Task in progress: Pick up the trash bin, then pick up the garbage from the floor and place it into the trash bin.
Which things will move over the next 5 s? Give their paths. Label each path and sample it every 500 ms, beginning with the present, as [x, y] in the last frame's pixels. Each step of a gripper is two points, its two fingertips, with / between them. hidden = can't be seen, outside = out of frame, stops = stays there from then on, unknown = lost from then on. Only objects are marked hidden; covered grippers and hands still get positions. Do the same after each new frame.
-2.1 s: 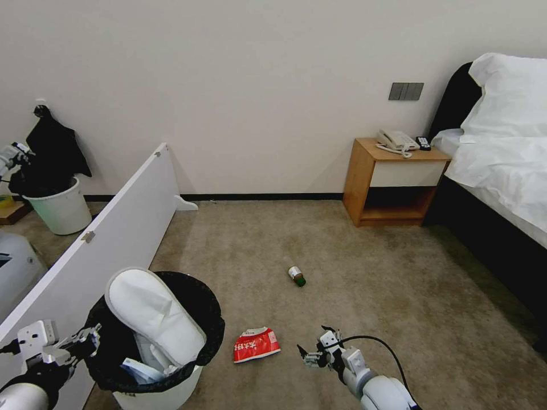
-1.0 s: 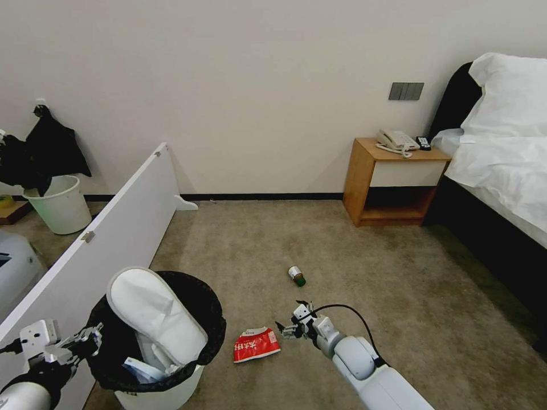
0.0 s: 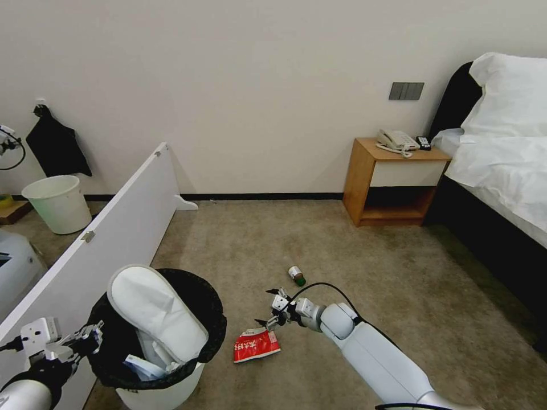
robot's right gripper: [267, 293]/[256, 322] [269, 306]/[262, 337] [278, 314]/[272, 344] [281, 309]/[274, 337] [279, 303]/[271, 330] [267, 305]/[260, 333] [266, 305]/[256, 331] [263, 314]/[253, 340] [265, 319]/[255, 345] [268, 316]/[256, 341] [265, 314]/[253, 338]

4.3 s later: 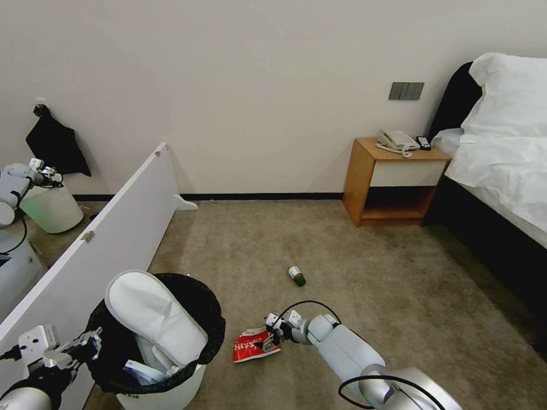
white trash bin with black liner: [155, 343] [154, 344] [154, 344] [154, 344] [155, 344] [155, 344] [160, 343] [171, 340] [182, 336] stops
red and white paper bag: [256, 345] [256, 345] [256, 345] [256, 345] [252, 343] [254, 337] [263, 308] [276, 252] [289, 195] [247, 169] [209, 200]
robot's left gripper: [99, 326]/[101, 325] [99, 327]/[101, 326] [98, 329]/[101, 327] [98, 330]/[101, 328] [99, 329]/[101, 327] [98, 329]/[100, 328] [104, 323]/[106, 322] [119, 315]/[122, 314] [127, 313]/[130, 312] [137, 308]/[139, 307] [132, 312]/[134, 310]
robot's right gripper: [267, 319]/[255, 344] [267, 314]/[254, 338] [264, 315]/[252, 339] [259, 323]/[250, 341] [256, 331]/[254, 334] [255, 333]/[255, 333] [269, 303]/[269, 303] [306, 253]/[306, 253] [311, 193]/[311, 194] [277, 163]/[277, 163] [198, 189]/[198, 189]

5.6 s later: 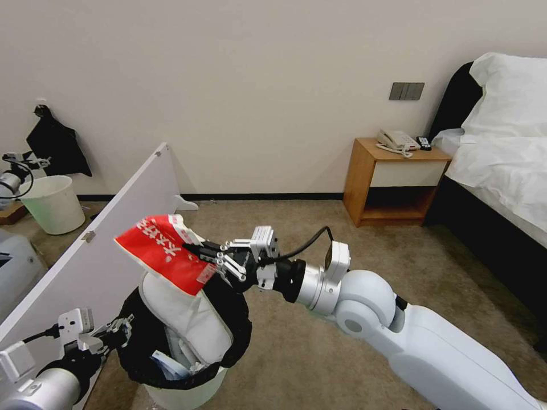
red and white paper bag: [168, 252] [177, 273] [180, 292] [178, 307] [179, 316] [183, 318] [185, 319] [186, 320] [185, 321] [185, 326] [178, 351]
robot's right gripper: [190, 251]/[190, 251] [202, 270]/[202, 271] [196, 289]/[196, 290] [192, 303]/[192, 303] [191, 313]/[191, 313] [196, 318]/[196, 318] [201, 307]/[191, 329] [206, 298]/[185, 342] [202, 290]/[180, 336] [231, 225]/[204, 265] [367, 217]/[331, 233]

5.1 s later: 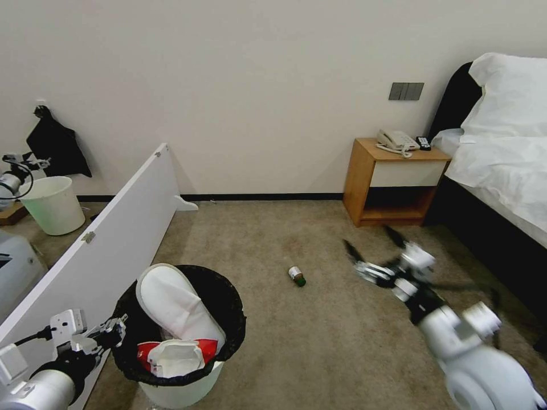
clear plastic bottle with green cap: [294, 272] [294, 272] [294, 272] [294, 272] [295, 274] [296, 280] [298, 292] [300, 306] [302, 323] [304, 342] [306, 361]
robot's right gripper: [391, 231]/[351, 245] [460, 285]/[409, 289] [433, 308]/[386, 315] [425, 311]/[380, 319] [419, 313]/[375, 321] [416, 314]/[372, 323] [415, 314]/[371, 324] [412, 315]/[369, 326] [412, 315]/[369, 326] [412, 316]/[369, 327] [411, 324]/[369, 334]

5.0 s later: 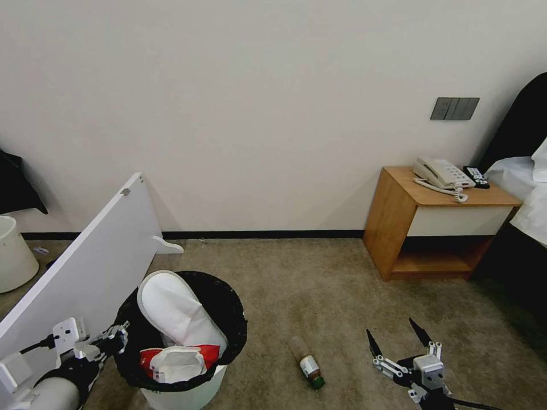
white trash bin with black liner: [180, 341] [179, 341] [175, 343] [172, 345] stops
red and white paper bag: [179, 363] [177, 364] [174, 366] [171, 369] [170, 371] stops
robot's left gripper: [127, 320]/[129, 319] [125, 319]/[128, 318] [122, 324]/[125, 323] [118, 328]/[120, 326] stops
robot's right gripper: [411, 324]/[369, 334] [411, 331]/[370, 339] [386, 331]/[355, 344] [354, 339]/[325, 349] [334, 354]/[305, 365] [335, 353]/[307, 363] [316, 347]/[290, 356] [317, 348]/[290, 357] [317, 350]/[291, 358] [317, 351]/[293, 360] [312, 354]/[301, 358]

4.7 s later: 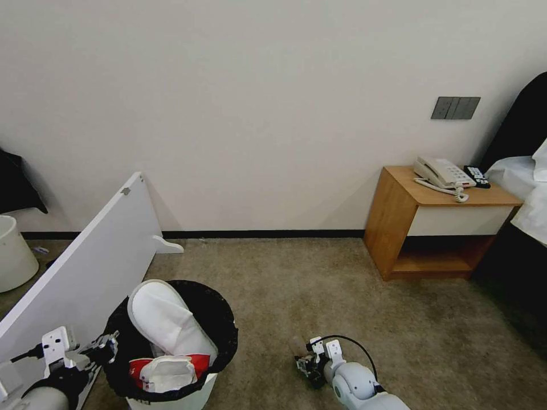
white trash bin with black liner: [170, 347] [170, 347] [174, 347] [179, 348] [184, 348] stops
red and white paper bag: [168, 373] [168, 373] [172, 374] [176, 375] [180, 376] [182, 378] stops
clear plastic bottle with green cap: [306, 361] [307, 359] [320, 333] [336, 300] [352, 267] [321, 247] [289, 226] [253, 241] [217, 255] [197, 273] [199, 297]
robot's left gripper: [116, 330]/[118, 328] [116, 330]/[118, 329] [116, 329]/[119, 328] [122, 327]/[125, 326] [132, 327]/[134, 326] [136, 329]/[138, 328] [134, 332]/[137, 331] stops
robot's right gripper: [315, 353]/[297, 359] [311, 355]/[303, 357] [314, 350]/[307, 352] [335, 297]/[327, 299] [352, 260]/[342, 263] [329, 236]/[320, 241] [286, 216]/[279, 224] [239, 235]/[232, 246] [202, 246]/[194, 257] [197, 267]/[189, 278] [200, 289]/[192, 300]

